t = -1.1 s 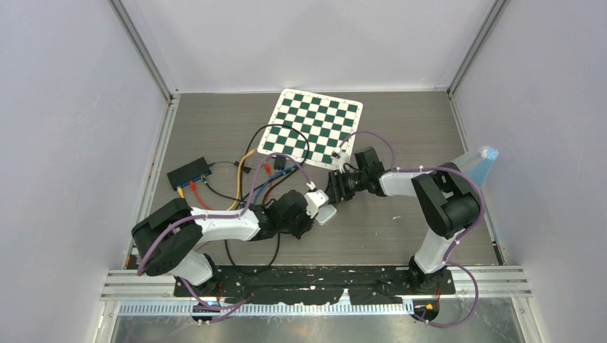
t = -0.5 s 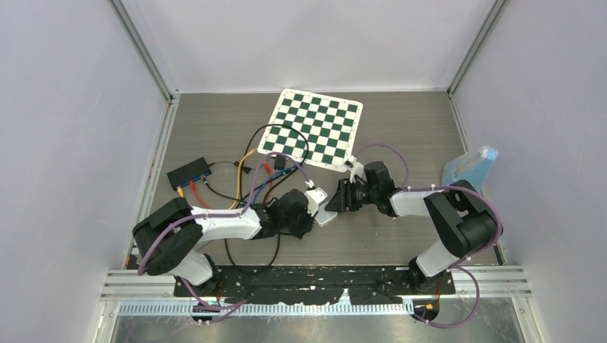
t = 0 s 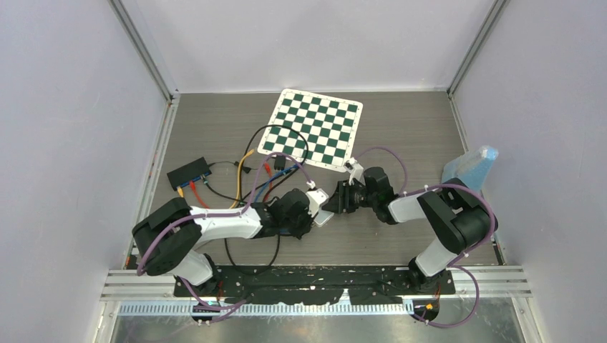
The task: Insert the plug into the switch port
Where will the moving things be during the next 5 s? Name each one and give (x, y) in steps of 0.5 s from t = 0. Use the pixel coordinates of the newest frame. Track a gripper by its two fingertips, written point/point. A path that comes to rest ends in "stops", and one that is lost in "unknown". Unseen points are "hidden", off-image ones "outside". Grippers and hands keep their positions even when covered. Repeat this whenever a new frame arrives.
small white network switch: (318, 208) (315, 211) (316, 212) (317, 212) (320, 211) (324, 208) (328, 204) (333, 201) stops
blue cable with plug: (270, 203) (271, 203) (273, 202) (274, 201) (274, 200) (274, 200) (278, 198) (281, 195) stops
robot's left gripper: (308, 225)/(309, 227) (306, 229)/(307, 230) (307, 228)/(308, 229) (309, 228)/(310, 230) (309, 229)/(310, 230) (314, 225)/(315, 226) (319, 219)/(320, 220) (324, 216)/(325, 217) (319, 209)/(330, 224) (277, 146)/(306, 161) (233, 151)/(265, 163)
robot's right gripper: (322, 209)/(327, 208) (320, 212)/(326, 212) (324, 212)/(328, 213) (325, 212)/(328, 214) (327, 212)/(330, 214) (333, 204)/(336, 208) (335, 196)/(344, 202) (352, 190)/(370, 194) (369, 172)/(397, 175) (383, 171)/(412, 171) (384, 173)/(413, 172)

